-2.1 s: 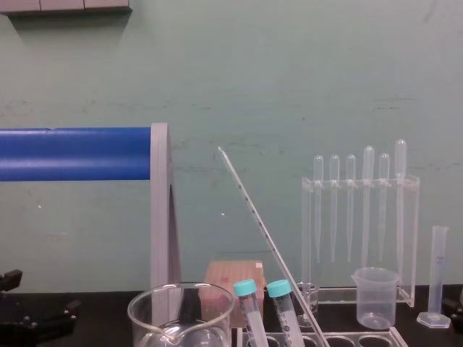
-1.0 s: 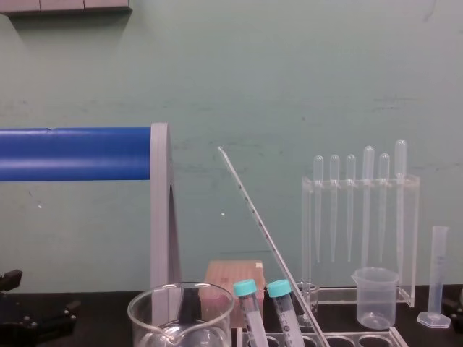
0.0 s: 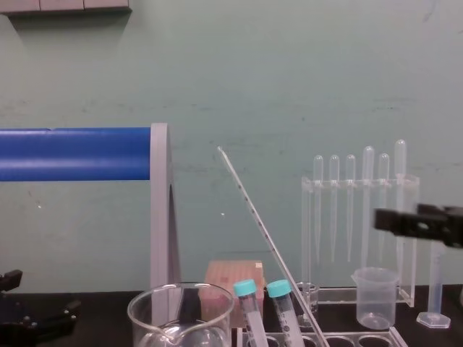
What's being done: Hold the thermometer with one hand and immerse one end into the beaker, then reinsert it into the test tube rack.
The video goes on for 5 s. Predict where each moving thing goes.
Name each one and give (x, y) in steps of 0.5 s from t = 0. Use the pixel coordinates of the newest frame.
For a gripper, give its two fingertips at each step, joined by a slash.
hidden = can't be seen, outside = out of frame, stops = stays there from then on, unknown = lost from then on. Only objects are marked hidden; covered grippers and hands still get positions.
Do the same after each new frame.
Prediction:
glass thermometer: (293, 281) (293, 281) (293, 281) (293, 281) (293, 281) (293, 281) (296, 270) (299, 253) (309, 159) (278, 60) (198, 101)
right gripper: (376, 219)/(419, 213) (280, 229)/(315, 216) (249, 232)/(281, 216) (235, 233)/(265, 216) (235, 230)/(256, 217) (244, 226)/(252, 220) (253, 212)/(258, 209) (262, 193)/(267, 190) (283, 89)/(288, 86) (263, 0)/(268, 0) (179, 41)/(185, 41)

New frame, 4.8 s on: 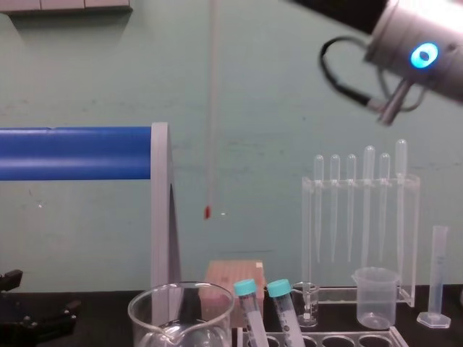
glass thermometer: (213, 51) (174, 177) (172, 214) (172, 239) (173, 242) (172, 241) (173, 241) (173, 242) stops
right gripper: (200, 0)/(205, 0) (149, 103)/(156, 103) (146, 145)/(153, 143) (145, 174)/(152, 171) (146, 178)/(153, 175) (145, 176)/(152, 173) (145, 176)/(152, 173) (146, 178)/(153, 175) (145, 180)/(152, 177) stops

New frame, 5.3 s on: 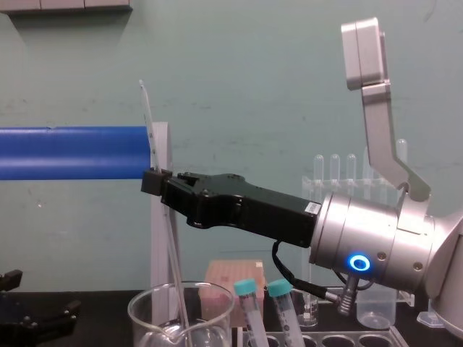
glass thermometer: (171, 245) (172, 245) (173, 246) (173, 247) (174, 248) (192, 170) (222, 40) (315, 55) (344, 136) (337, 179) (330, 216)
right gripper: (143, 181)/(150, 179) (144, 181)/(151, 178) (145, 182)/(152, 179) (146, 183)/(153, 180) (146, 183)/(153, 180) (169, 122)/(176, 120) (207, 20)/(213, 20) (302, 0)/(307, 0) (328, 60)/(334, 58) (317, 107)/(323, 105) (306, 147)/(312, 144)

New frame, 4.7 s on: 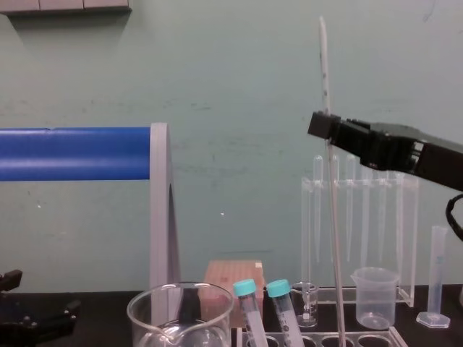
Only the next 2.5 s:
glass thermometer: (333, 192) (328, 232) (325, 264) (324, 267) (307, 281) (302, 285)
right gripper: (310, 124)/(317, 121) (302, 162)/(309, 160) (295, 194)/(302, 191) (289, 198)/(297, 195) (279, 201)/(301, 191) (278, 198)/(312, 184)

